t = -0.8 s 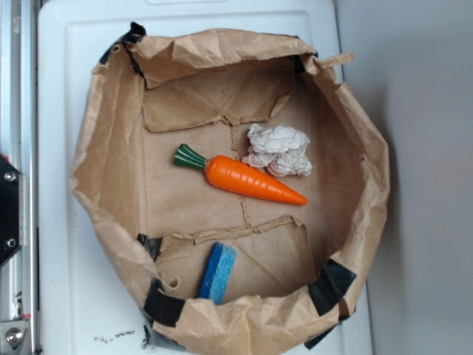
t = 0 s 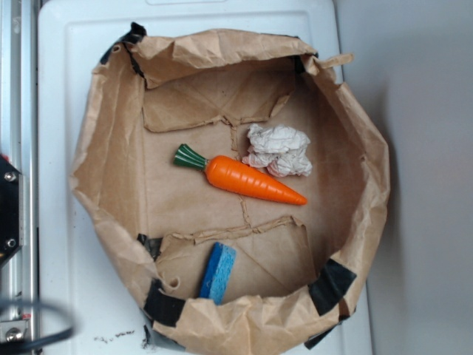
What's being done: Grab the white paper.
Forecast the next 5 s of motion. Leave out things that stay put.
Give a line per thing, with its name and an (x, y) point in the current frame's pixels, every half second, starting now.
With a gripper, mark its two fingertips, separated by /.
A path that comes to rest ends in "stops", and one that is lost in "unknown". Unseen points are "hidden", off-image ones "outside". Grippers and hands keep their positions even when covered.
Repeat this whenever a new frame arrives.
black robot gripper: outside (272, 240)/(277, 129) (296, 246)/(303, 135) (164, 213)/(176, 98) (44, 179)/(49, 65) (111, 207)/(113, 96) (151, 223)/(152, 115) (198, 230)/(194, 118) (205, 229)/(202, 122) (212, 214)/(209, 111) (225, 190)/(219, 90)

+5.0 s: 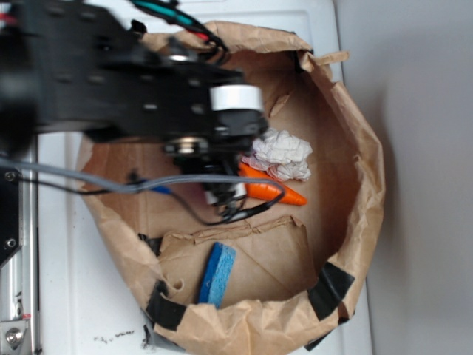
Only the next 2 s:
orange toy carrot: (239, 177) (239, 177) (239, 178) (233, 181) (216, 186)
black robot gripper: (225, 190)/(219, 90) (266, 180)/(260, 86) (274, 184)/(275, 95) (273, 190)/(280, 108) (271, 189)/(272, 117)

